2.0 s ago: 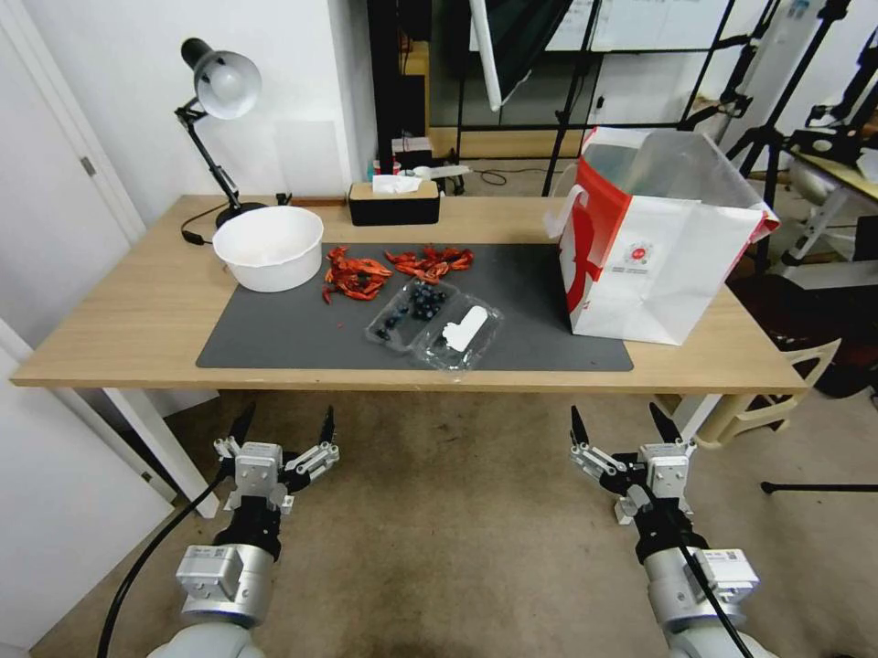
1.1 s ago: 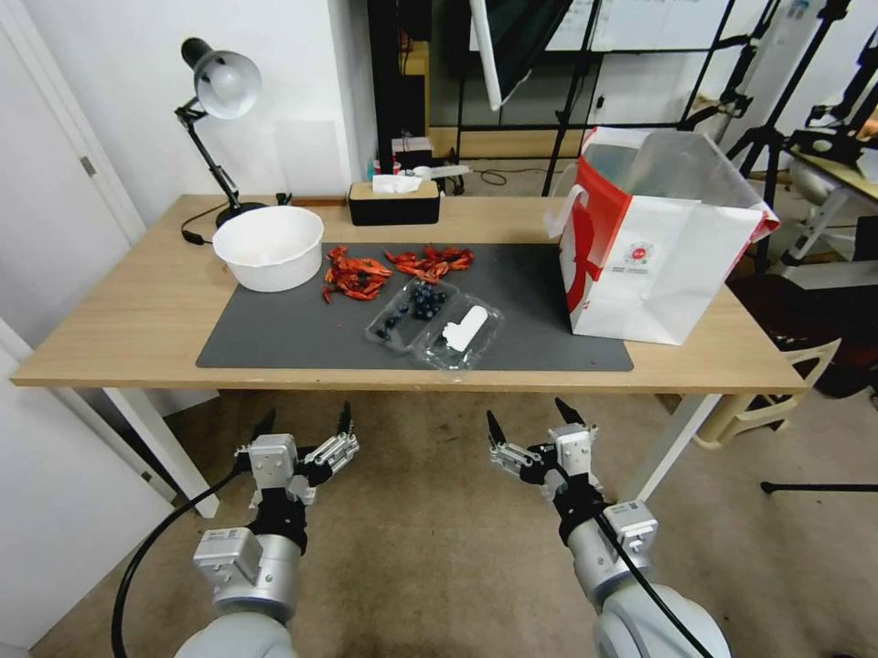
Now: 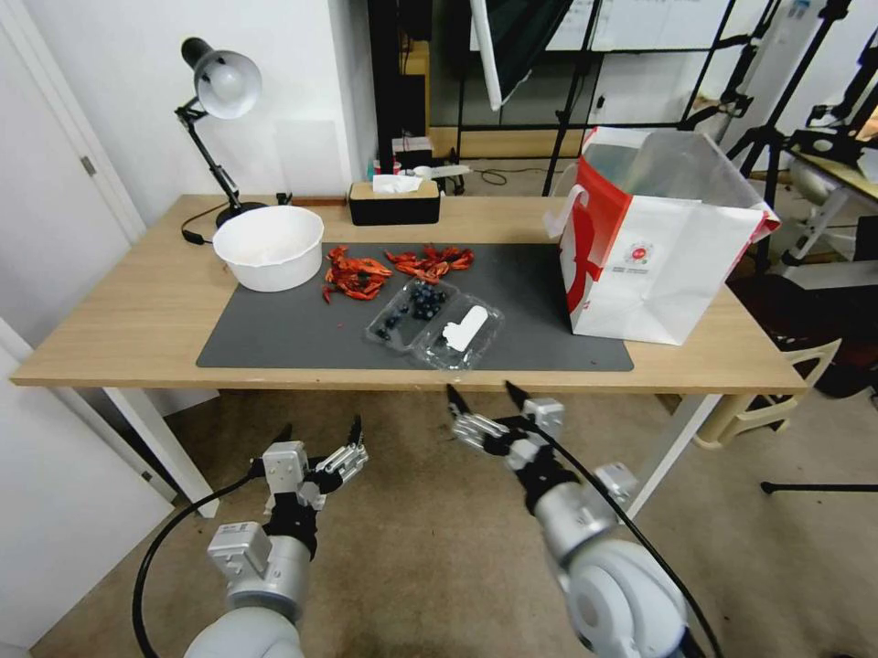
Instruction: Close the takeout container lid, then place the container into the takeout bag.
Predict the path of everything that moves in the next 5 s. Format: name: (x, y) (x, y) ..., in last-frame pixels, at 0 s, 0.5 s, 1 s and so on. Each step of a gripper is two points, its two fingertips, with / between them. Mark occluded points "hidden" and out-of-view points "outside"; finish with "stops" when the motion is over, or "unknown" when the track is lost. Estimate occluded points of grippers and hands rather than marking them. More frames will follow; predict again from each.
clear plastic takeout container: (435, 325) (435, 325) (435, 325) (440, 319) (445, 313) (450, 307) (455, 311) stops
robot's left gripper: (292, 426)/(358, 416) (278, 427)/(343, 416) (271, 432)/(336, 420) (271, 434)/(335, 422) (270, 436)/(334, 423) (272, 442)/(337, 428) (273, 446)/(338, 433) (272, 447)/(337, 433) (281, 435)/(345, 424) (301, 425)/(363, 423) (289, 424)/(354, 426)
robot's right gripper: (498, 382)/(443, 386) (399, 360)/(346, 354) (412, 371)/(358, 359) (419, 359)/(365, 347) (433, 351)/(381, 336) (465, 334)/(418, 311) (498, 333)/(454, 306) (519, 357)/(475, 329) (607, 344)/(541, 339) (632, 389)/(561, 405) (615, 414)/(548, 429)

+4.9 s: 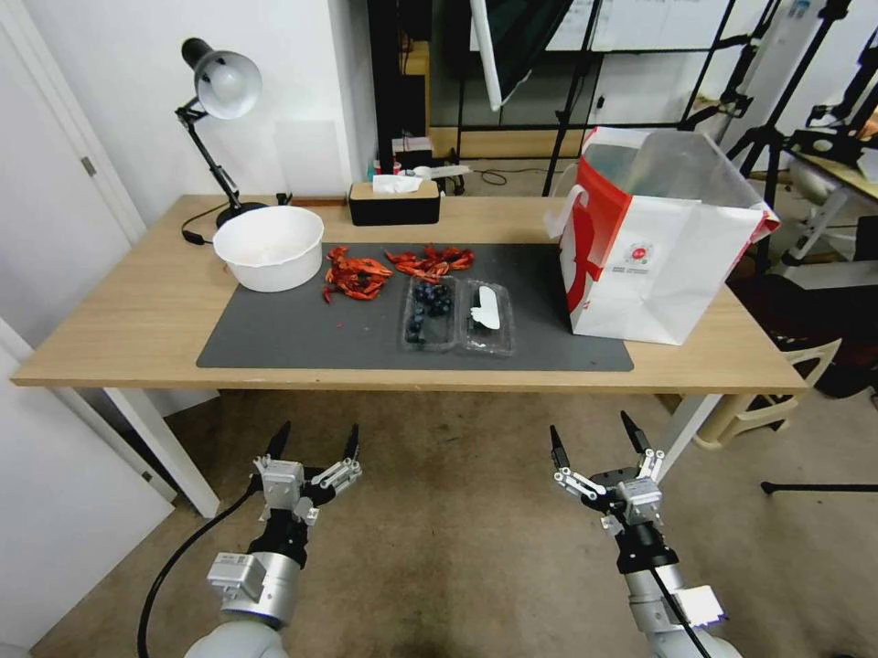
clear plastic takeout container: (458, 315) (458, 315) (458, 315) (459, 315) (460, 313) (461, 310) (460, 304) (443, 302) (427, 300) stops
robot's left gripper: (291, 423)/(355, 425) (281, 423)/(345, 426) (277, 426)/(342, 426) (276, 427)/(340, 427) (276, 428)/(340, 428) (275, 430)/(339, 430) (274, 432)/(338, 431) (276, 435)/(340, 434) (278, 438)/(342, 436) (279, 437)/(343, 435) (285, 427)/(347, 422)
robot's right gripper: (619, 414)/(551, 429) (559, 401)/(501, 410) (467, 375)/(442, 345) (469, 354)/(456, 314) (469, 352)/(454, 311) (472, 347)/(458, 305) (493, 317)/(474, 278) (474, 294)/(440, 272) (430, 316)/(398, 298) (424, 322)/(394, 299) (419, 320)/(400, 303)

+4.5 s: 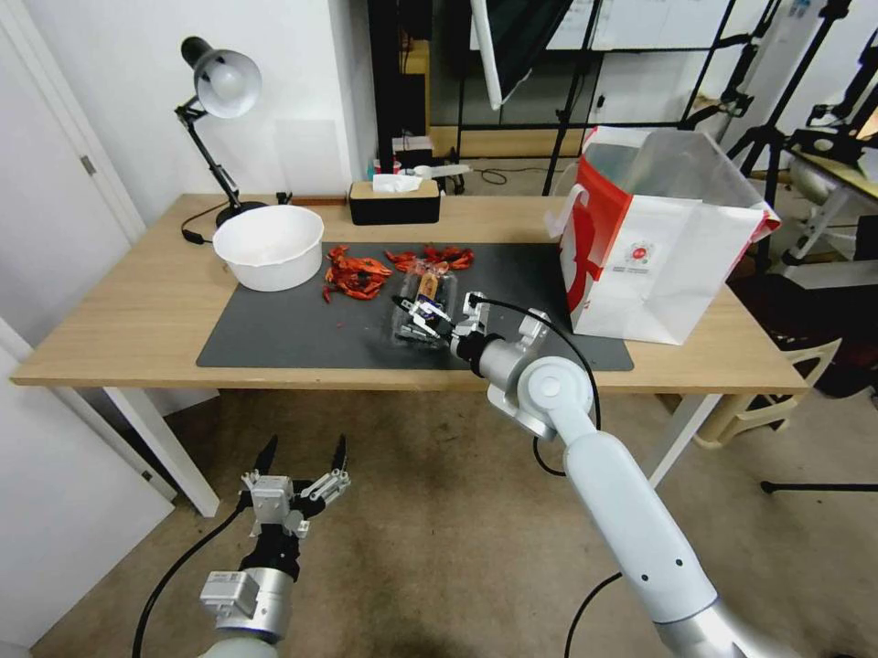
clear plastic takeout container: (424, 304) (423, 305) (422, 307) (420, 308) (418, 308) (420, 308) (421, 308) (425, 309) (430, 310) (420, 300) (425, 260)
robot's left gripper: (279, 437)/(343, 435) (285, 427)/(347, 422) (300, 384)/(346, 365) (329, 329)/(358, 304) (370, 305)/(398, 283) (383, 320)/(414, 300) (396, 322)/(425, 305) (408, 319)/(422, 311) (415, 314)/(415, 314) (413, 308)/(413, 308) (396, 286)/(396, 286)
robot's right gripper: (424, 322)/(394, 299) (419, 320)/(400, 303) (419, 326)/(415, 323) (424, 328)/(424, 328) (429, 329)/(429, 329) (430, 328)/(430, 328) (430, 329)/(430, 329) (430, 329)/(430, 329) (430, 328)/(429, 328) (471, 318)/(471, 318) (536, 335)/(524, 338)

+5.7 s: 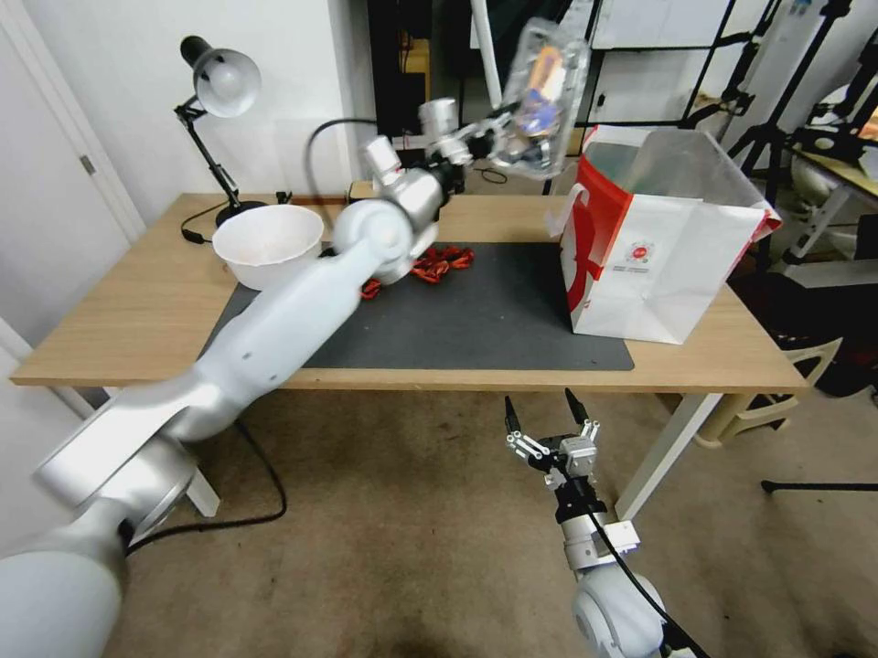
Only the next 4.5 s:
clear plastic takeout container: (540, 97) (678, 64) (717, 107) hidden hidden hidden hidden hidden hidden hidden
wicker basket: hidden (820, 49) (773, 52) (713, 57) (653, 66) (608, 69) (564, 81) (531, 84) (493, 143) (475, 165)
robot's left gripper: (517, 101)/(517, 101) (654, 45)/(655, 45) (703, 96)/(703, 96) (689, 103)/(723, 119) (552, 116)/(612, 137) (368, 253)/(422, 272) (278, 347)/(338, 356) (244, 405)/(309, 403) stops
robot's right gripper: (564, 391)/(507, 399) (566, 399)/(507, 409) (563, 405)/(505, 415) (559, 406)/(502, 416) (560, 406)/(503, 415) (562, 396)/(503, 405) (594, 392)/(532, 398) (609, 392)/(548, 395) (602, 394)/(541, 397) (601, 394)/(541, 397)

